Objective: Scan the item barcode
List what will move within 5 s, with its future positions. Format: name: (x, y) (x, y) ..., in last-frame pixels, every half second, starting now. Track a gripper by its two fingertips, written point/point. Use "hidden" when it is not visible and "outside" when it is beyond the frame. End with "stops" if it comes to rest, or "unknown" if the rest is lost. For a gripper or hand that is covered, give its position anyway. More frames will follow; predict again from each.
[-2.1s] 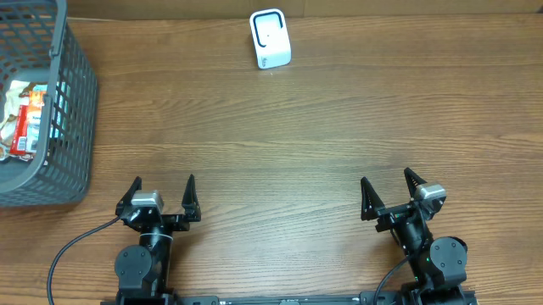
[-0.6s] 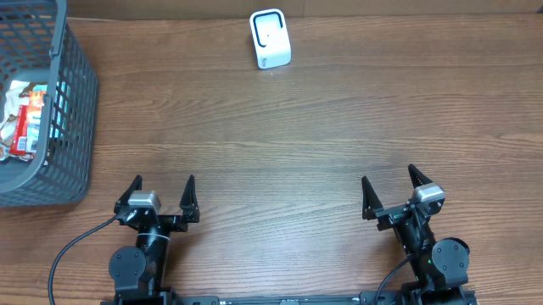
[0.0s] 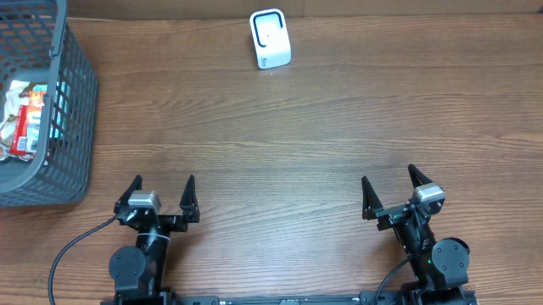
robot's right gripper: (365, 179)/(408, 167) (365, 179)/(408, 167) (365, 179)/(408, 167) (365, 179)/(408, 167) (365, 179)/(408, 167) (365, 179)/(408, 167) (367, 178)/(410, 165) (374, 180)/(415, 174) (372, 181)/(412, 173) (406, 155)/(455, 143) (398, 103)/(454, 100)

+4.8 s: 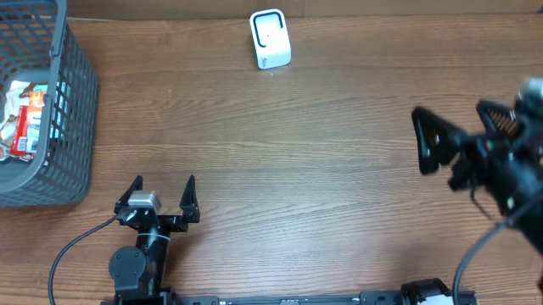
teal and orange packet: (44, 115) (44, 115) (44, 115) (44, 115) (44, 115) (44, 115) (44, 115) (44, 115) (44, 115) (44, 115) (17, 81)
robot's left gripper: (145, 177)/(189, 178) (149, 180)/(191, 179) (131, 167)/(184, 171) (113, 82)/(169, 82) outside/(42, 59) outside outside/(41, 100) (29, 117)/(66, 107) (38, 122)/(74, 112) (52, 120)/(72, 114) (18, 95)/(40, 88)
robot's right gripper: (417, 111)/(477, 103) (392, 97)/(447, 99) (430, 87)/(479, 104) stops

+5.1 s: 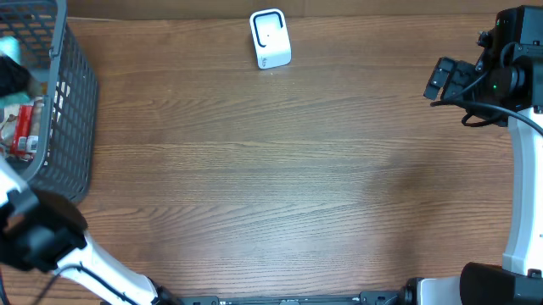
teal and orange packet: (10, 72) (3, 41) (143, 78) (259, 103) (326, 138) (341, 154) (337, 151) (330, 159) (321, 167) stops
small round jar: (25, 86) (25, 49) (159, 88) (265, 124) (323, 160) (339, 175) (333, 167) (325, 171) (315, 177) stops
robot's left gripper: outside/(20, 73) outside/(17, 35) (133, 82)/(163, 87) (252, 107)/(274, 119) (329, 138)/(338, 155) (346, 156)/(341, 176) (339, 146)/(332, 166) (334, 155)/(321, 172) (335, 156)/(310, 180) (340, 143)/(313, 175) (337, 106)/(343, 149)

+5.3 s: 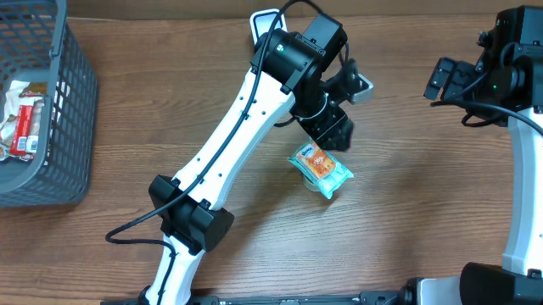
robot's left gripper: (327, 127)/(345, 147) (305, 140)/(323, 140) (301, 161)/(318, 158) (257, 136)/(280, 127) (181, 116)/(223, 100) (127, 113)/(170, 97) (121, 75)/(168, 67) outside/(12, 29) outside/(27, 102) (0, 124)/(44, 107) (22, 131)/(63, 120)

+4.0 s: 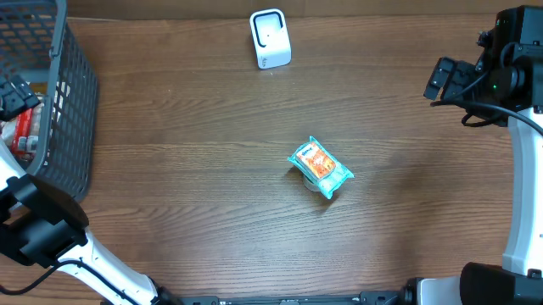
beige and brown snack pouch: (29, 122) (29, 123) (30, 124) (31, 126) (33, 128) (34, 129) (33, 130) (26, 100) (26, 59) (168, 112) (194, 147)
red stick packet with barcode: (23, 125) (24, 126) (25, 127) (27, 127) (31, 127) (33, 127) hidden hidden hidden (153, 107) hidden
robot's left gripper: outside/(30, 103) (1, 124)/(45, 107) (22, 133)/(63, 122) (34, 137)/(50, 131) (42, 126)/(42, 126) (3, 129)/(40, 107) (32, 144)/(64, 129) (33, 126)/(36, 124) (9, 68)/(13, 66) (165, 117)/(168, 116) (191, 148)/(194, 148)

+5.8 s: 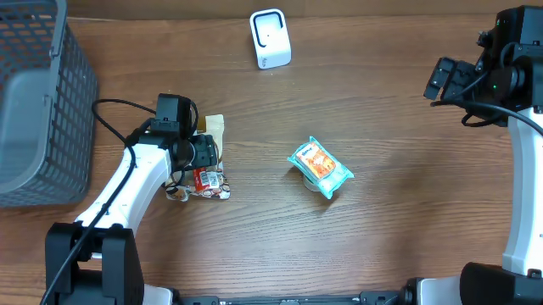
beige and brown snack pouch: (197, 158) (197, 158) (197, 158) (193, 158) (192, 158) (192, 158) (192, 154) (189, 145) (185, 141) stops
red stick packet with barcode: (202, 161) (203, 162) (202, 162) (198, 161) (196, 160) (196, 160) (196, 156) (193, 147) (188, 143) stops
robot's left gripper: (182, 161)/(211, 154) (179, 172)/(212, 164) (185, 170)/(209, 165) (177, 168)/(206, 162) (188, 167)/(188, 167) (205, 211)/(205, 210) (205, 216)/(205, 216) (195, 184)/(195, 184) (180, 194)/(180, 194) (116, 129)/(154, 116) (92, 138)/(137, 118)

